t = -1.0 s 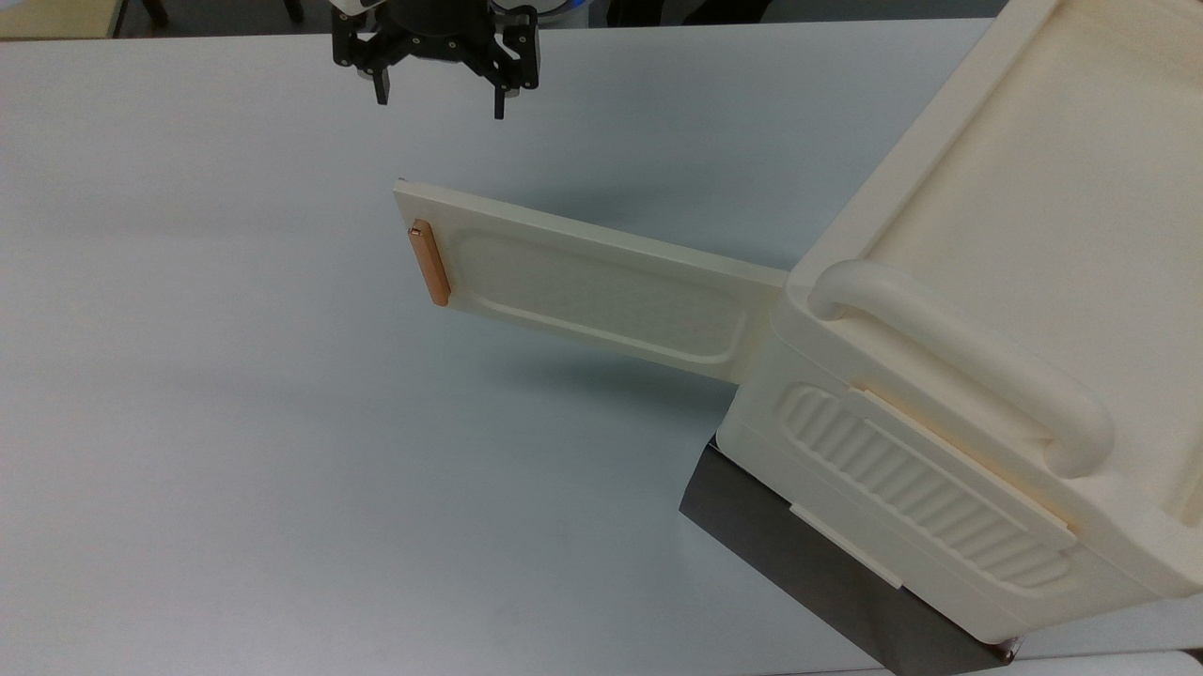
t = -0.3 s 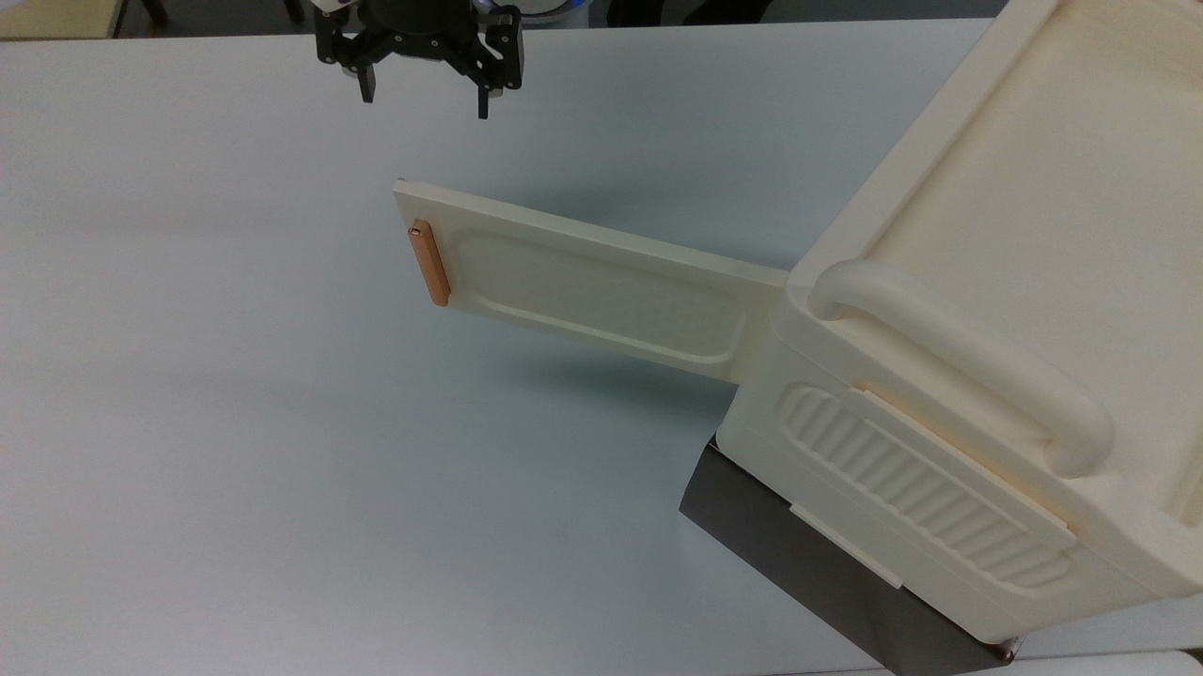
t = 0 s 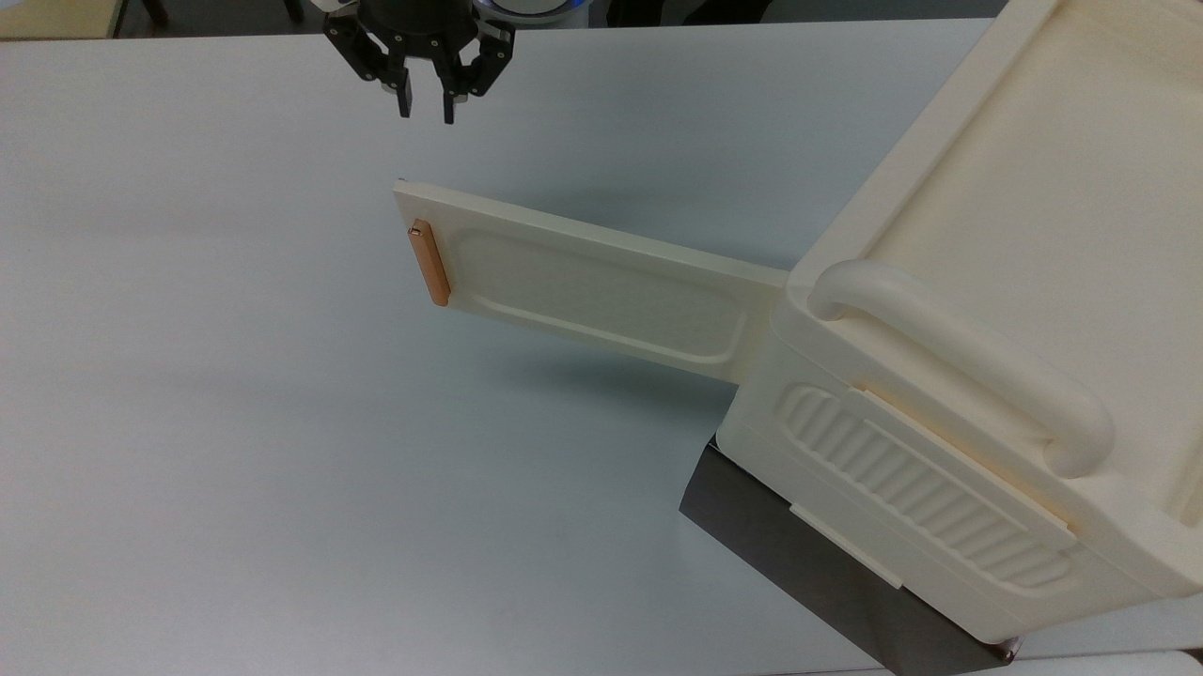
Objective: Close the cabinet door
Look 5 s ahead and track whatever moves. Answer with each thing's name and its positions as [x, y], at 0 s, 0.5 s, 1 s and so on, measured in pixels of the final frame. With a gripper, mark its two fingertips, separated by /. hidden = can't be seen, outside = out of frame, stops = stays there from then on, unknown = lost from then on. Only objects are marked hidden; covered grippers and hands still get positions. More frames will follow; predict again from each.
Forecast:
cream cabinet door with orange handle: [594, 284] [594, 284] [594, 284] [594, 284] [594, 284] [594, 284] [645, 221] [709, 189] [796, 178] [848, 189] [864, 199]
gripper: [406, 110]/[451, 116] [425, 124]/[426, 124] [403, 133]/[404, 133] [380, 129]/[381, 130] [394, 214]/[396, 215] [461, 237]/[462, 237] [550, 168]/[551, 168] [637, 113]/[641, 112] [773, 78]/[780, 76] [828, 76]/[835, 73] [894, 96]/[900, 92]

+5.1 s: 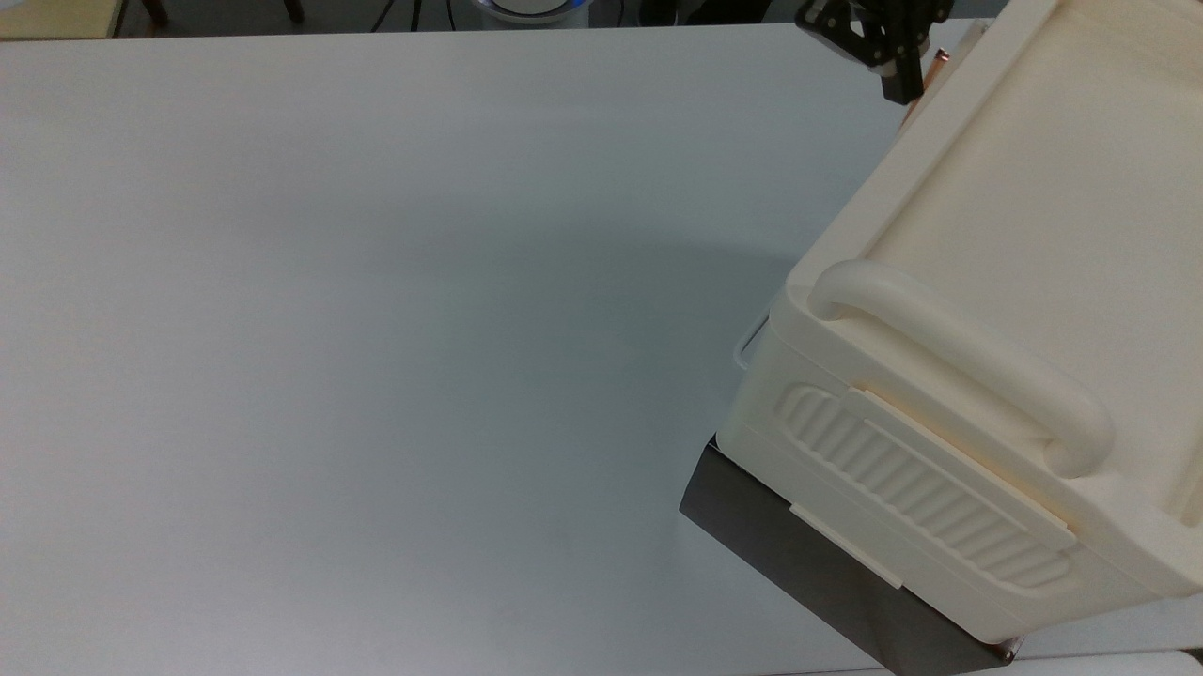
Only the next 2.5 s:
gripper: [903, 106]/[909, 103] [914, 134]/[920, 130] [772, 145]/[778, 142] [471, 100]/[479, 99] [403, 86]/[447, 86] [363, 69]/[472, 76]

